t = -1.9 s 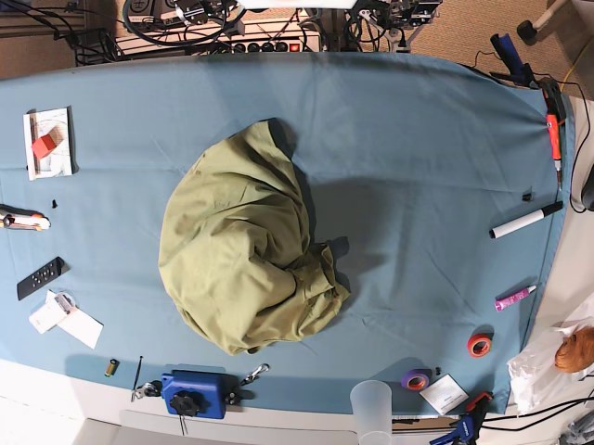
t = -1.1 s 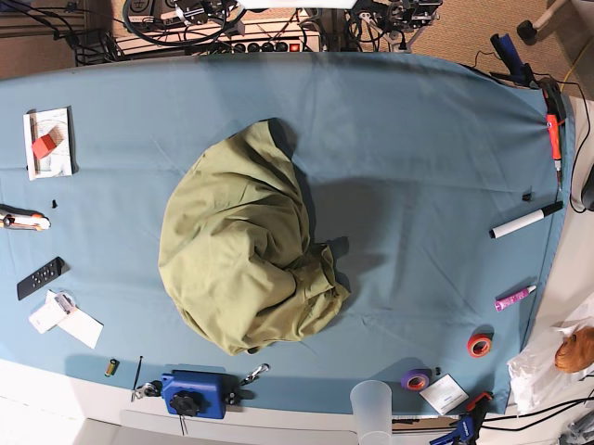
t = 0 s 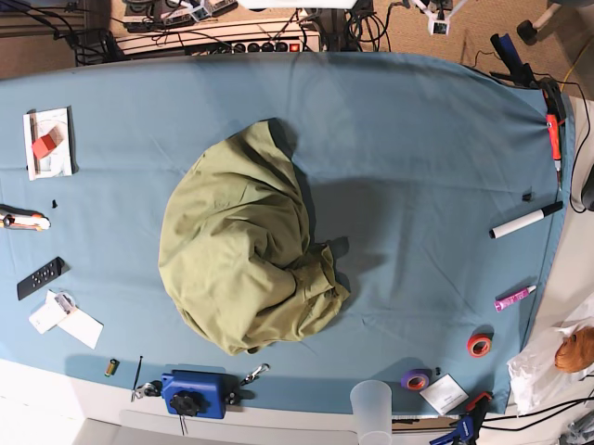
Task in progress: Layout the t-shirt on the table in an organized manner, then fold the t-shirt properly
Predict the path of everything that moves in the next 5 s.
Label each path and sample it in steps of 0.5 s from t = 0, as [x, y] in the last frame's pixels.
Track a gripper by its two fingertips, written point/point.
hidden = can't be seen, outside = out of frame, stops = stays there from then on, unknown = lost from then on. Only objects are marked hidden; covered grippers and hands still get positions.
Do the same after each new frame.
olive green t-shirt: [246, 246] [246, 246] [246, 246] [246, 246] [246, 246] [246, 246] [246, 246] [246, 246] [246, 246] [244, 253] [234, 262]
robot's left gripper: [428, 14]/[427, 14] outside [453, 8]/[451, 7] [463, 53]/[462, 53] [470, 122]/[469, 121] [451, 164]/[419, 150] [449, 177]/[416, 163] [448, 177]/[415, 163] [448, 177]/[415, 163] [448, 177]/[415, 163] [438, 176]/[405, 162]
robot's right gripper: outside outside outside [178, 17]/[178, 18] [167, 67]/[166, 67] [171, 87]/[146, 98] [205, 119]/[182, 126] [239, 128]/[219, 133] [255, 147]/[238, 150] [254, 145]/[253, 145] [179, 208]/[177, 208]

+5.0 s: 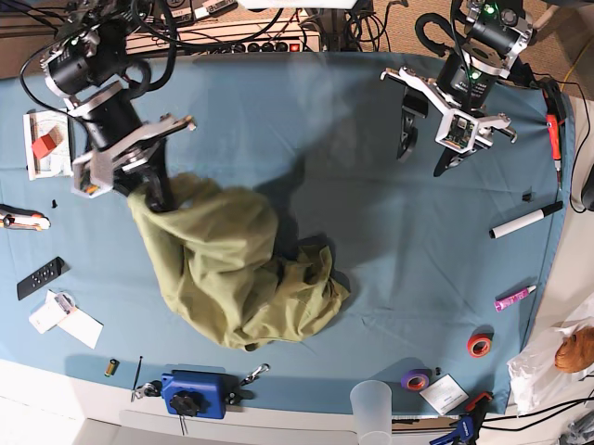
olive green t-shirt: [234, 262] [190, 251] [148, 213] [148, 211] [148, 210] [148, 210] [146, 212] [143, 215] [151, 224] [223, 258] [265, 299]
robot's left gripper: [438, 176]/[405, 162] [421, 171]/[389, 153] [333, 187]/[307, 164] [237, 199]/[224, 172] [266, 249]/[256, 224] [239, 244]/[230, 219] [247, 238]/[243, 222] [242, 254]/[242, 253] [304, 326]/[304, 326] [418, 351]/[418, 351] [514, 354]/[513, 354]
robot's right gripper: [179, 208]/[177, 208] [70, 213]/[68, 213] [22, 162]/[20, 161] [30, 154]/[29, 154] [30, 154]/[29, 154] [30, 154]/[29, 154] [30, 154]/[29, 154] [28, 158]/[26, 158] [30, 182]/[29, 182] [96, 234]/[95, 233] [76, 294]/[74, 293]

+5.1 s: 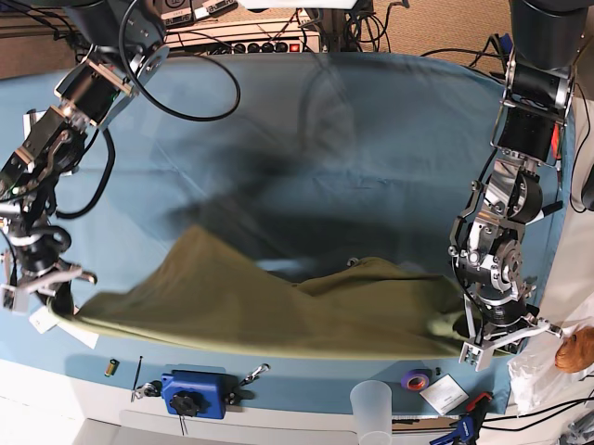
olive green t-shirt: [272, 308] [274, 325] [264, 332] [256, 337] [271, 340] [278, 307] [293, 257] [308, 207] [303, 218] [279, 237] [256, 240]
robot's left gripper: [520, 355]/[519, 354] [511, 390]/[510, 390] [491, 405]/[491, 405] [491, 416]/[490, 416] [534, 395]/[533, 395] [538, 336]/[537, 336] [584, 274]/[583, 274] outside [567, 296]/[566, 296] [469, 355]/[468, 354] [399, 375]/[399, 374]
robot's right gripper: [70, 307]/[68, 307] [71, 340]/[69, 340] [43, 337]/[42, 336] [43, 340]/[42, 340] [57, 340]/[55, 340] [60, 324]/[59, 324] [35, 259]/[33, 259] [43, 218]/[41, 218] [42, 208]/[40, 208] [75, 228]/[73, 228] [67, 232]/[66, 232]

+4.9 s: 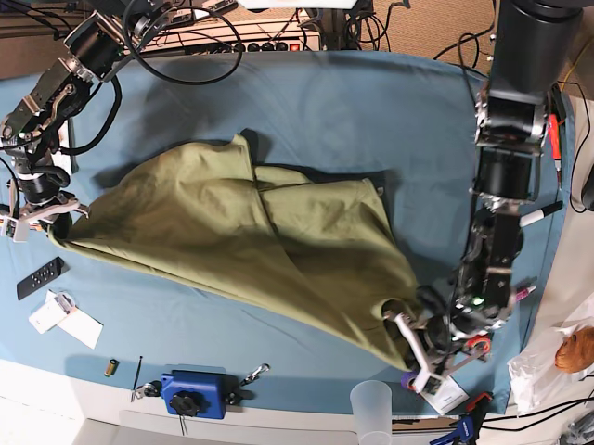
olive green t-shirt: [258, 240] [247, 239] [225, 239] [212, 239] [198, 238] [193, 238] [193, 238] [200, 238] [219, 236] [288, 232] [286, 232]
robot's left gripper: [413, 371]/[412, 371] [401, 379]/[378, 370] [405, 383]/[382, 374] [406, 380]/[383, 372] [393, 323]/[371, 316] [344, 225]/[328, 220] [288, 217]/[275, 217] [285, 214]/[284, 213] [352, 244]/[351, 244] [442, 249]/[441, 249] [453, 255]/[431, 251]
robot's right gripper: [68, 234]/[67, 234] [72, 234]/[58, 228] [25, 261]/[12, 253] [64, 227]/[47, 217] [61, 244]/[46, 236] [73, 241]/[56, 237] [76, 233]/[59, 229] [77, 239]/[61, 235] [78, 243]/[63, 239] [126, 237]/[111, 239] [224, 185]/[209, 202]

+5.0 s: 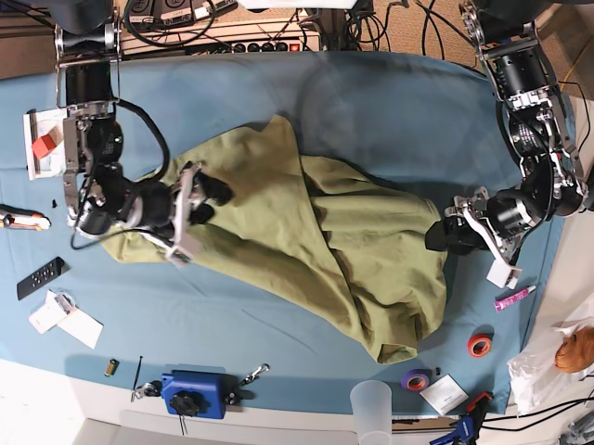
olive green t-shirt: [286, 232] [285, 232] [286, 234] [290, 237] [291, 244] [287, 255] [283, 266] [275, 268] stops
robot's left gripper: [453, 255]/[431, 251] [461, 258]/[440, 254] [461, 259]/[439, 255] [461, 259]/[439, 255] [461, 259]/[439, 255] [461, 259]/[439, 255] [461, 259]/[439, 255] [461, 259]/[439, 255] [457, 248]/[436, 244] [435, 211]/[417, 198] [389, 191]/[373, 168]
robot's right gripper: [224, 185]/[209, 202] [267, 135]/[257, 159] [256, 120]/[247, 145] [259, 135]/[258, 137] [275, 197]/[274, 198] [193, 271]/[191, 272] [161, 327]/[159, 327] [106, 341]/[105, 341] [112, 336]/[94, 335] [88, 354]/[69, 352] [85, 325]/[67, 325]

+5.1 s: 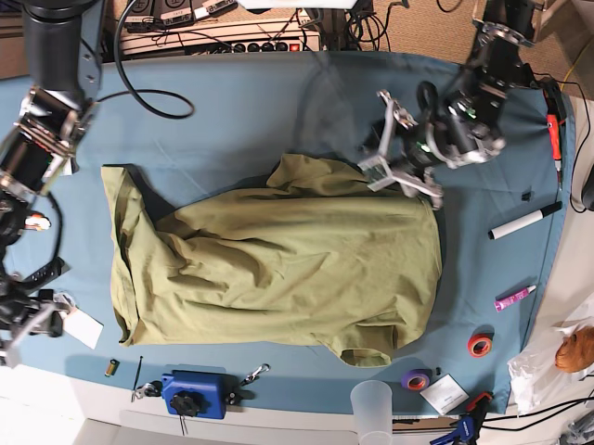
robot's left gripper: [376, 183]/[363, 159] [334, 187]/[325, 164] [339, 184]/[330, 161] [319, 182]/[318, 181] [352, 197]/[351, 196] [352, 189]/[351, 188] [352, 189]/[351, 188] [351, 189]/[351, 188] [340, 185]/[340, 185] [365, 192]/[365, 191] [396, 183]/[396, 182]
robot's right gripper: [68, 322]/[50, 322] [49, 286]/[32, 287] [34, 269]/[19, 267] [32, 270]/[17, 268] [74, 206]/[61, 207] [121, 159]/[109, 160] [137, 160]/[124, 159] [136, 171]/[122, 171] [153, 177]/[140, 177] [111, 202]/[110, 202] [69, 211]/[68, 211]

